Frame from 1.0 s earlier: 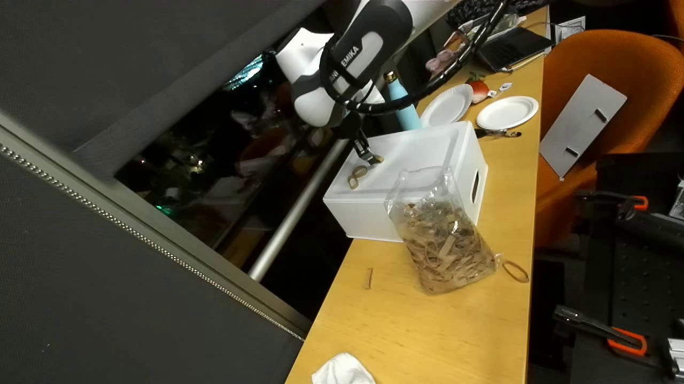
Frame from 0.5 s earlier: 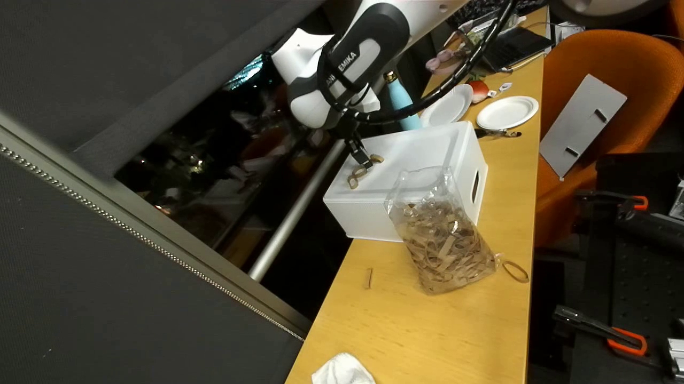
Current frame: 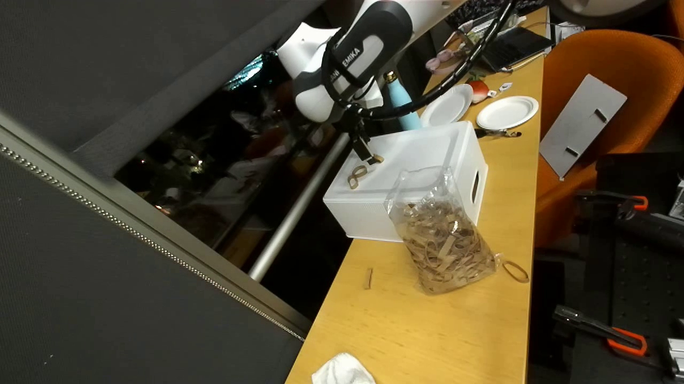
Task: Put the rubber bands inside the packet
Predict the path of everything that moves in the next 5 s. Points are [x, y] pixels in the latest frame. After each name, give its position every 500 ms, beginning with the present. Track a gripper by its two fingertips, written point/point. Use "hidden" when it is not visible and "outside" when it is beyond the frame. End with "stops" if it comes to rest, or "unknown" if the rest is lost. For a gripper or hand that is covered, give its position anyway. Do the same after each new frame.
tan rubber band: [375, 159] [375, 159] [374, 161] [368, 165] [358, 171] [358, 171] [387, 160] [414, 156] [408, 177] [407, 195] [411, 205]
tan rubber band: [357, 176] [357, 176] [357, 176] [354, 177] [347, 181] stops
gripper: [368, 142]/[373, 162] [373, 143]/[375, 164] [377, 152]/[378, 168] [373, 163]/[373, 167] [362, 175]/[362, 175] [354, 171]/[354, 172] [393, 169]/[393, 169] [419, 154]/[419, 154] [408, 184]/[408, 184] [402, 199]/[402, 200] [393, 186]/[396, 203]

